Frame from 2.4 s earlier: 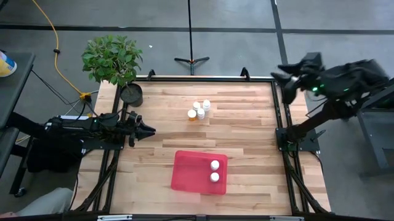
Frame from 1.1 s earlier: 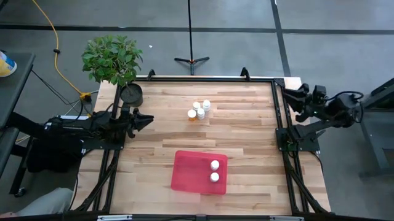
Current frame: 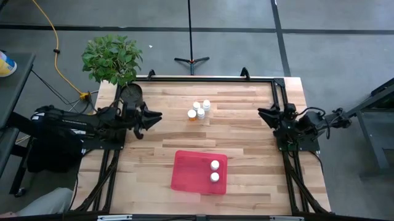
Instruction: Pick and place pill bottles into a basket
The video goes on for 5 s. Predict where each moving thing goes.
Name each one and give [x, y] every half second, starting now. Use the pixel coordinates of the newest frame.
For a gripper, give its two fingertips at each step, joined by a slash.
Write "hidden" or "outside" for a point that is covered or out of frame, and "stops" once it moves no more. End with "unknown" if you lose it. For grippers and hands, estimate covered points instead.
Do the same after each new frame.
robot's left gripper: [163, 114]/[162, 119] [177, 115]/[178, 121] [178, 113]/[178, 120] [179, 103]/[180, 109] [185, 106]/[186, 112] [188, 108]/[189, 113] [185, 107]/[189, 119] [185, 109]/[190, 121] [188, 106]/[193, 119] stops
robot's right gripper: [259, 112]/[258, 109] [255, 115]/[255, 112] [251, 121]/[252, 118] stops

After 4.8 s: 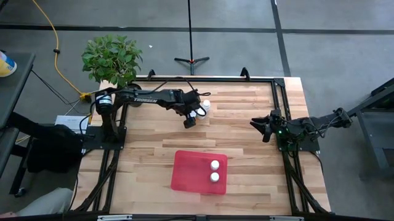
orange pill bottle with white cap: [192, 115] [193, 115] [193, 115] [193, 115] [191, 111] [189, 108] [188, 109] [189, 127] [191, 144] [194, 156] [200, 160]
robot's left gripper: [189, 108]/[193, 121] [191, 107]/[196, 120] [191, 109]/[196, 122] [192, 110]/[195, 120] [192, 111]/[195, 119] [189, 108]/[192, 116] [186, 102]/[189, 110] [187, 117]/[187, 126] [189, 138]/[189, 148] [199, 153]/[198, 163] [204, 157]/[204, 167]

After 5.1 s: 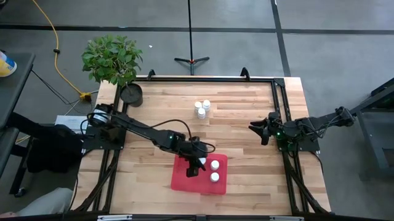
robot's left gripper: [204, 158]/[204, 167] [207, 156]/[207, 166] [208, 157]/[208, 168] [209, 157]/[208, 168] [209, 156]/[208, 167] [208, 157]/[207, 168] [208, 159]/[207, 170] [207, 160]/[206, 171] [208, 156]/[207, 172] [208, 154]/[207, 170] [203, 138]/[204, 156]

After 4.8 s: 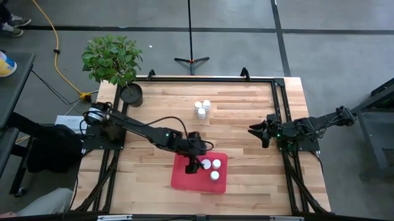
robot's left gripper: [205, 148]/[204, 165] [196, 115]/[201, 132] [186, 81]/[200, 91] [185, 56]/[198, 60] [181, 32]/[195, 40] [174, 29]/[188, 41] [185, 57]/[194, 69] [187, 71]/[191, 85] [191, 76]/[191, 92] [193, 83]/[194, 97] [191, 81]/[201, 90]

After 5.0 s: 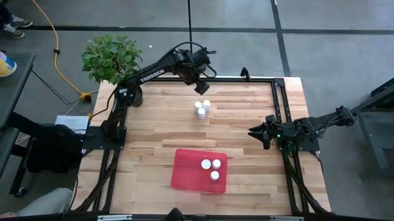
robot's left gripper: [191, 81]/[201, 90] [190, 85]/[203, 88] [193, 93]/[205, 97] [193, 94]/[205, 98] [193, 100]/[205, 104] [190, 103]/[202, 108] [191, 102]/[203, 107] [193, 103]/[202, 107] stops

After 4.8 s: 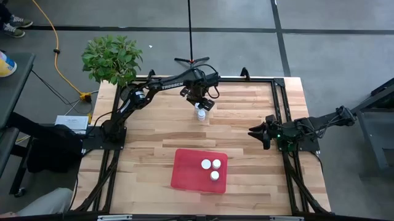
white pill bottle: [198, 108] [195, 108] [193, 105] [191, 103] hidden [188, 81] [181, 71] [163, 79] [148, 93] [167, 129] [187, 152]
robot's left gripper: [194, 105]/[200, 108] [190, 105]/[195, 109] [187, 103]/[191, 109] [189, 99]/[192, 105] [187, 90]/[191, 97] [181, 79]/[186, 85] [174, 68]/[177, 76] [156, 71]/[156, 81] [143, 87]/[138, 99] [163, 120]/[156, 131] [182, 143]/[178, 153]

